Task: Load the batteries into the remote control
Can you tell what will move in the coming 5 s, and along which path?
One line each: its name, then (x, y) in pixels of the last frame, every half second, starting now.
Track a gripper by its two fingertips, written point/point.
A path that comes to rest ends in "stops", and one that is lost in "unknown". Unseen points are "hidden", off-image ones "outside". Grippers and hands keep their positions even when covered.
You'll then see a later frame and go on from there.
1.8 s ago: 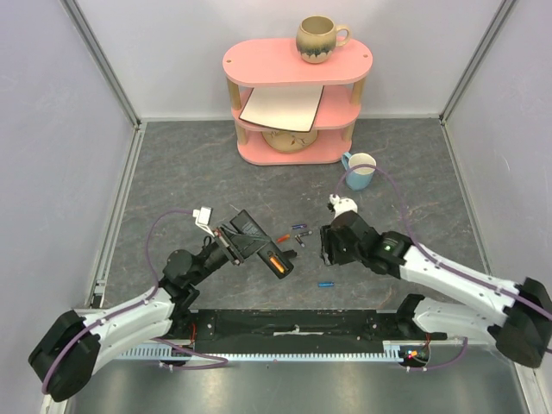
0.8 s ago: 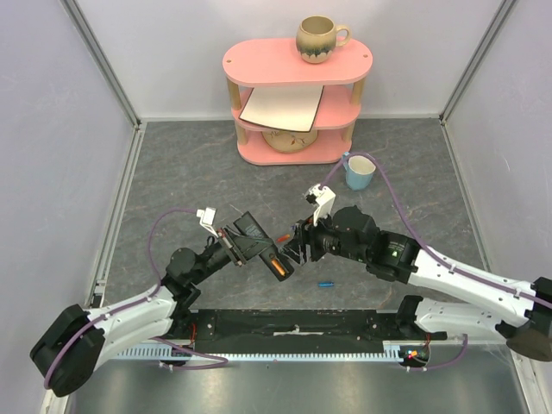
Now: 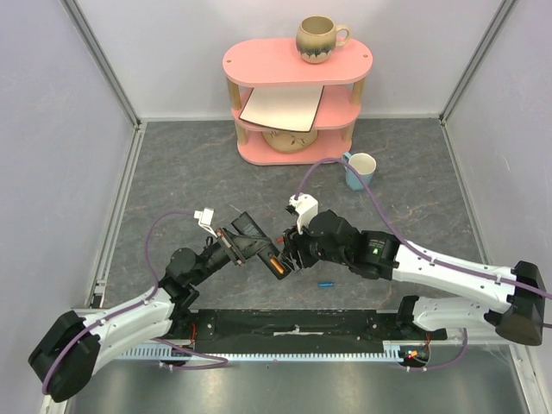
black remote control: (262, 246) (261, 246) (259, 245) (247, 238) (247, 239) (248, 241) (250, 241) (255, 240) (263, 240) stops
black and orange battery: hidden hidden hidden (299, 241) (299, 241) hidden hidden (300, 211) (292, 229) (283, 251) (282, 255)
robot's left gripper: (269, 238)/(270, 239) (269, 239)/(269, 239) (268, 240)/(268, 240) (254, 230)/(255, 229) (254, 232)/(254, 231) (256, 234)/(256, 234) (256, 234)/(257, 234) (260, 235)/(261, 234) (270, 240)/(271, 238) (272, 233)/(272, 232) (272, 232)/(273, 231)
robot's right gripper: (280, 255)/(293, 246) (278, 257)/(291, 246) (282, 243)/(301, 228) (308, 236)/(324, 229) (301, 238)/(314, 232) (299, 242)/(306, 238) (302, 243)/(305, 241) (313, 239)/(313, 239) (301, 237)/(301, 237) (293, 259)/(293, 259) (291, 259)/(291, 259)

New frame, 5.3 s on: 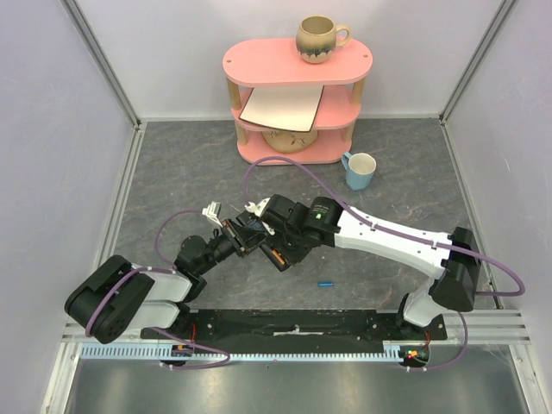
black remote control: (264, 241) (263, 240) (262, 239) (262, 240) (267, 239) (271, 239) (274, 238) stops
robot's left gripper: (272, 233)/(272, 232) (271, 232)/(271, 230) (270, 231)/(270, 230) (270, 232)/(270, 231) (271, 233)/(271, 232) (278, 230)/(278, 229) (283, 232)/(283, 230) stops
robot's right gripper: (290, 258)/(290, 258) (288, 256)/(288, 256) (286, 255)/(288, 253) (285, 257)/(291, 250) (277, 259)/(288, 248) (290, 243)/(308, 226) (297, 245)/(314, 226) (291, 267)/(300, 245) (292, 267)/(300, 248) (290, 264)/(296, 248) (288, 262)/(292, 250)

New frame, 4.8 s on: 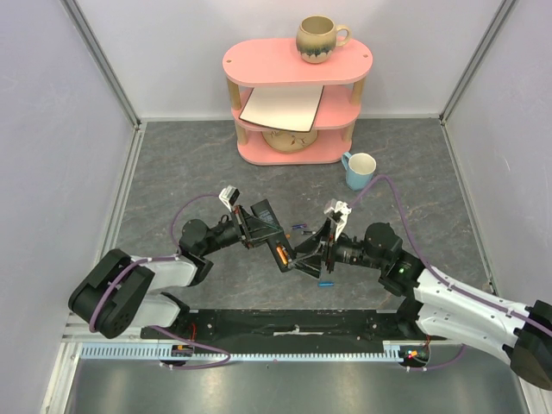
robot's right gripper: (289, 263)/(294, 249) (287, 262)/(290, 252) (285, 261)/(287, 253) (282, 262)/(284, 257) (280, 262)/(281, 259) (279, 264)/(279, 262) (279, 262)/(280, 262) (278, 264)/(279, 263) (279, 257)/(282, 253) (279, 261)/(281, 257) (274, 262)/(276, 260)

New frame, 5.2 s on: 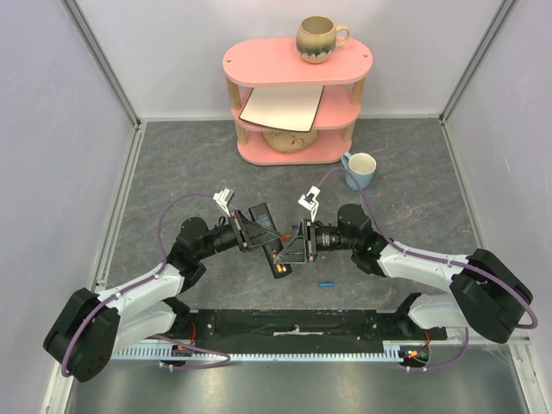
robot's right gripper: (274, 261)/(276, 259) (274, 258)/(276, 257) (274, 256)/(278, 254) (275, 255)/(278, 253) (277, 250)/(284, 248) (277, 249)/(284, 247) (277, 252)/(283, 250) stops

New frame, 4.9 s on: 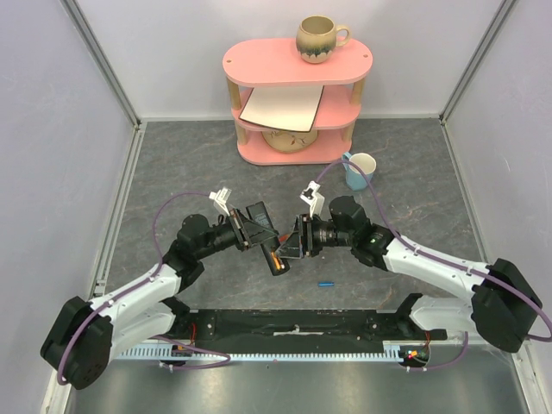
black remote control: (268, 238) (268, 238) (268, 237) (268, 236) (267, 235) (260, 240) (255, 241) (250, 243) stops
black and orange battery: (279, 260) (279, 259) (279, 259) (279, 257) (279, 256) (272, 260) (269, 262) (265, 265) stops
robot's left gripper: (276, 233)/(278, 232) (276, 231)/(278, 230) (276, 231)/(278, 230) (276, 230)/(277, 229) (275, 228)/(276, 227) (263, 231)/(263, 231) (257, 234)/(258, 234) stops
robot's right gripper: (275, 254)/(283, 251) (274, 255)/(277, 253) (274, 254)/(278, 253) (274, 253)/(281, 250) (281, 234)/(296, 229) (299, 257)/(317, 249) (286, 258)/(303, 242) (286, 257)/(299, 242) (287, 256)/(298, 244) (282, 249)/(300, 235) (281, 258)/(302, 252)

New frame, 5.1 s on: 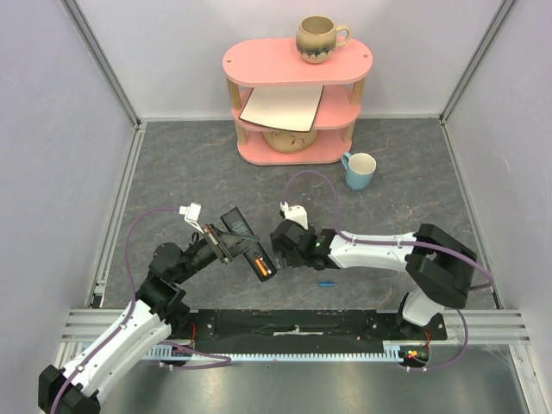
robot's right gripper: (280, 259)/(302, 253) (275, 254)/(298, 249) (280, 255)/(297, 251) (295, 254)/(307, 241) (314, 260)/(321, 244) (312, 267)/(322, 247) (307, 252)/(327, 235) (309, 255)/(330, 256) (310, 255)/(324, 257) (315, 253)/(323, 253) (318, 255)/(332, 252)

